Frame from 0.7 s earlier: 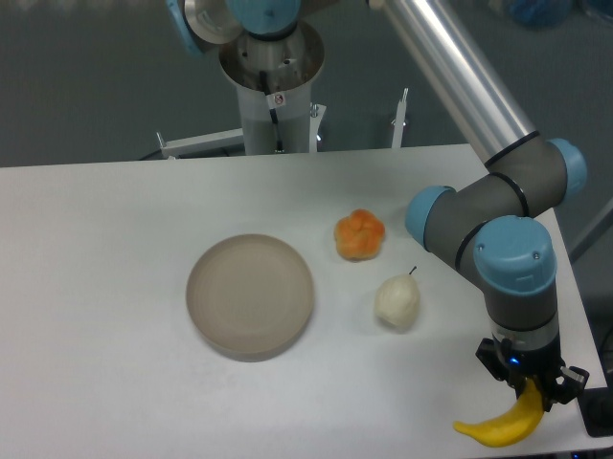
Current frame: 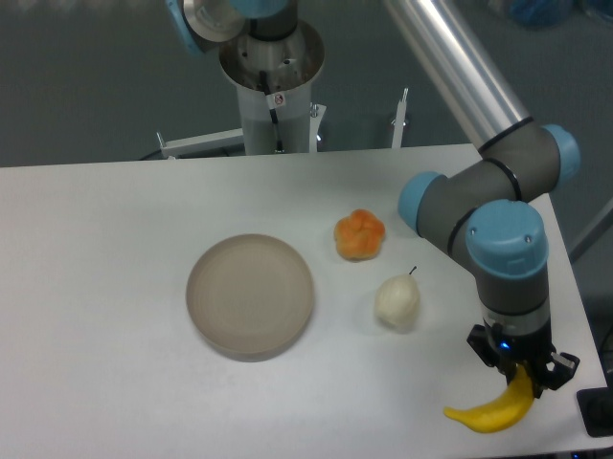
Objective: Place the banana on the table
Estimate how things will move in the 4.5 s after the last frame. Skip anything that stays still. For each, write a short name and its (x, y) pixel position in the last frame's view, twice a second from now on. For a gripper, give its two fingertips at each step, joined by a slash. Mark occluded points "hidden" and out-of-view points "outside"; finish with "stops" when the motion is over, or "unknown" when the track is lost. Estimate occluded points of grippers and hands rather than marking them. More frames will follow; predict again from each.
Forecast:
yellow banana: (504, 395) (476, 378) (456, 355) (463, 312) (462, 296) stops
gripper: (540, 396)/(518, 387) (505, 363)/(483, 355) (477, 349)/(456, 345) (488, 308)/(469, 301) (482, 292)/(464, 288) (479, 291)/(461, 287) (481, 290)/(461, 285) (480, 291)/(460, 286) (515, 291)/(463, 280) (562, 295)/(502, 285)

